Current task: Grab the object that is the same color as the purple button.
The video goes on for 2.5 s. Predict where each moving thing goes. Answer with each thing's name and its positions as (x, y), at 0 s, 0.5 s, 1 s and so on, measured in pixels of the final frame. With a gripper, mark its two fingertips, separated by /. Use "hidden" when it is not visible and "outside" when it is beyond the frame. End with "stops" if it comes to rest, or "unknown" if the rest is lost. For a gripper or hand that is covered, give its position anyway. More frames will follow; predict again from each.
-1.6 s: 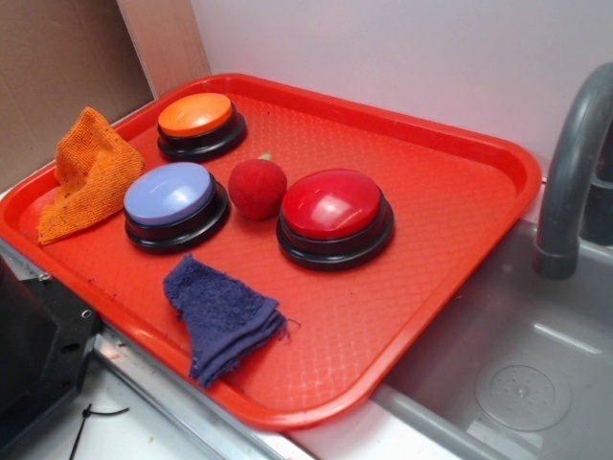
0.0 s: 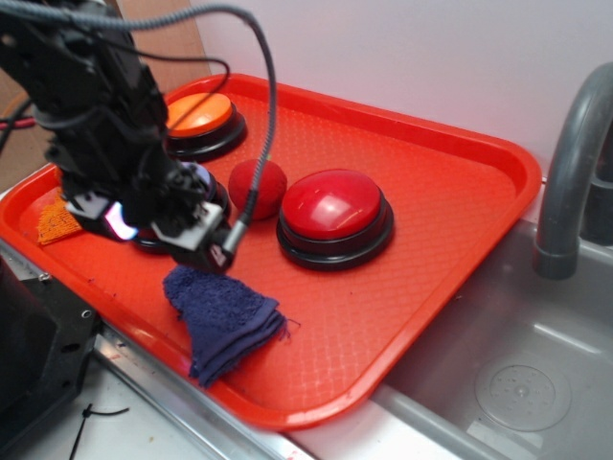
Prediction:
dark purple cloth: (222, 317) (225, 318) (228, 320) (222, 314) (180, 278) (135, 142)
robot's right gripper: (130, 234)/(204, 256) (184, 302)/(256, 320) (201, 304)/(256, 317) (203, 306)/(244, 316) (171, 249)/(206, 261) (123, 71)/(157, 71)

